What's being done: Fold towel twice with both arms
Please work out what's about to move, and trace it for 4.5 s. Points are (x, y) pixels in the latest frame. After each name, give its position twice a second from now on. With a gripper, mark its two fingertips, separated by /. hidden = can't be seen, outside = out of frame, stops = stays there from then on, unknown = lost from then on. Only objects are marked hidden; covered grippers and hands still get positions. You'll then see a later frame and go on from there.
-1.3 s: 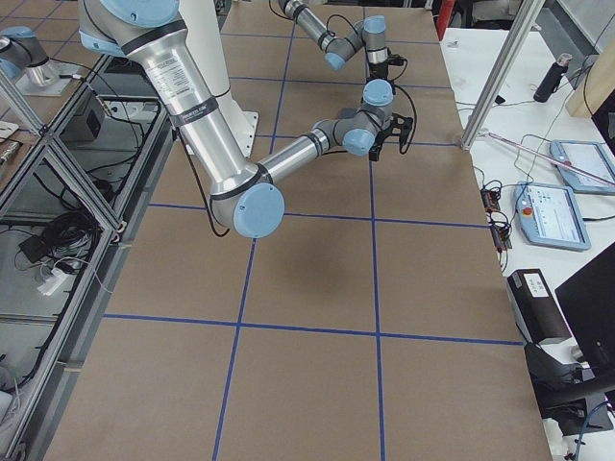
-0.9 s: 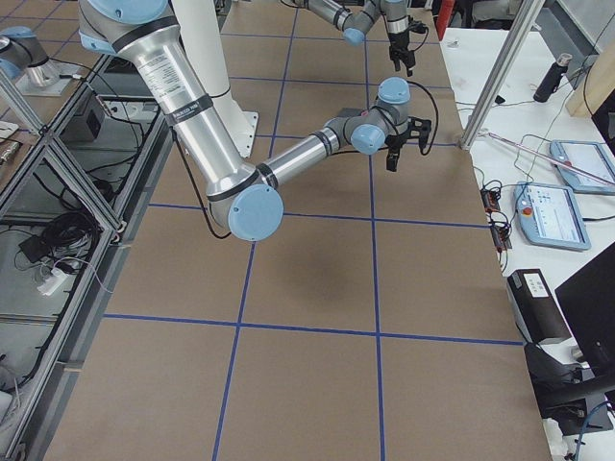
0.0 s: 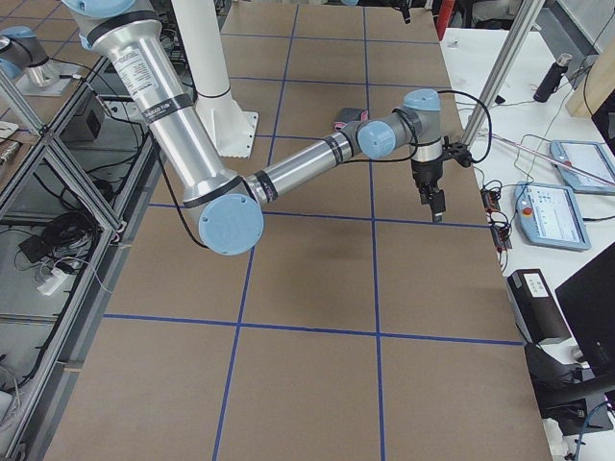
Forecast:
robot's left gripper: (402, 10)/(406, 23) (393, 8)/(394, 22) (373, 3)/(369, 17) outside/(352, 7) outside outside outside outside stops
robot's right gripper: (424, 204)/(435, 221) (400, 228)/(412, 243) (390, 243)/(399, 265) (386, 233)/(389, 262) (385, 234)/(386, 265) (370, 256)/(370, 287) (352, 283)/(353, 318) (351, 292)/(355, 326) (354, 295)/(359, 329) (357, 289)/(361, 322)

